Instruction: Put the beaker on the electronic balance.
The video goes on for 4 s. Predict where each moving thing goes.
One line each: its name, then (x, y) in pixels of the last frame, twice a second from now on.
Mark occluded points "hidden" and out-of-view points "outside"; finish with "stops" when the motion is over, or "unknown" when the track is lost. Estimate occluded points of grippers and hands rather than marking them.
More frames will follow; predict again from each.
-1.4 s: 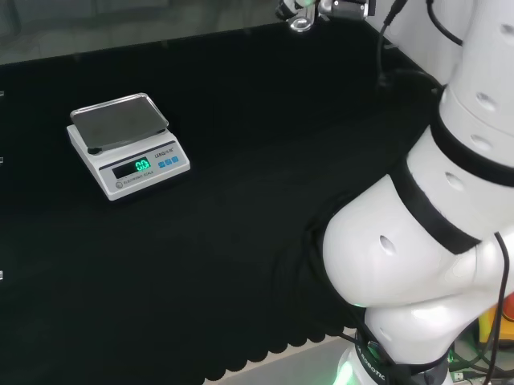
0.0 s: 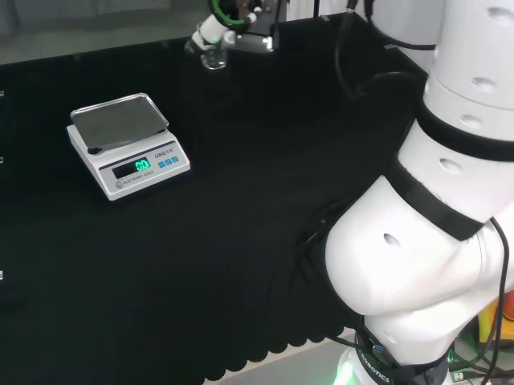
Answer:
clear glass beaker: (213, 47) (168, 49) (137, 62) (123, 85) (119, 97) (117, 102) (118, 105) (120, 107) (116, 103)
robot's hand: (204, 43) (157, 44) (125, 57) (112, 85) (108, 97) (106, 102) (107, 104) (110, 107) (106, 81)

